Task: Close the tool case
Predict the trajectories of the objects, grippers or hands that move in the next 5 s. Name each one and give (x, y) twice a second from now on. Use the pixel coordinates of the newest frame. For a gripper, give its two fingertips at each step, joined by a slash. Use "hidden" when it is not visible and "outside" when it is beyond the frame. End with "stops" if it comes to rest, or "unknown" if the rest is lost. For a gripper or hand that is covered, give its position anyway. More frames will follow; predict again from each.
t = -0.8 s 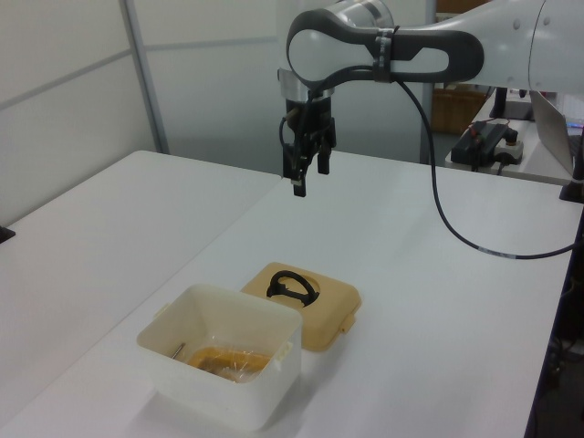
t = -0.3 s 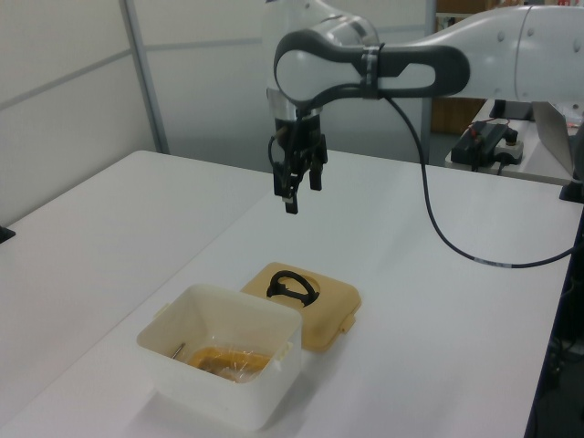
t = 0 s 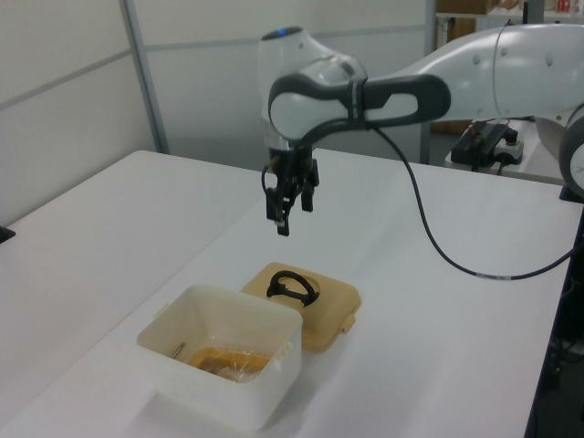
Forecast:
tan lid with black handle: (297, 305) (297, 305) (297, 305) (297, 305) (297, 304) (303, 286) (309, 261) (305, 245) (289, 252) (263, 288) (241, 318)
gripper: (307, 211)/(285, 233) (307, 239)/(285, 263) (304, 261)/(282, 287) (303, 274)/(287, 294) (297, 283)/(292, 289) (296, 263)/(293, 266) (310, 229)/(307, 232) (309, 208)/(306, 211) (287, 214)/(284, 217) (264, 249)/(261, 252) (240, 276)/(237, 279)

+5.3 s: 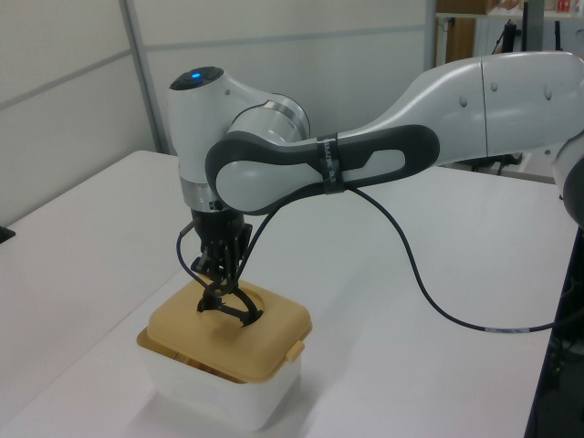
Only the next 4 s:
gripper: (231, 286)/(227, 290) (226, 287)/(222, 291) (222, 289)/(218, 293) (222, 287)/(205, 303) (231, 269)/(197, 300) (241, 254)/(207, 285) (244, 254)/(210, 285) (282, 205)/(245, 230) (336, 156)/(301, 177)

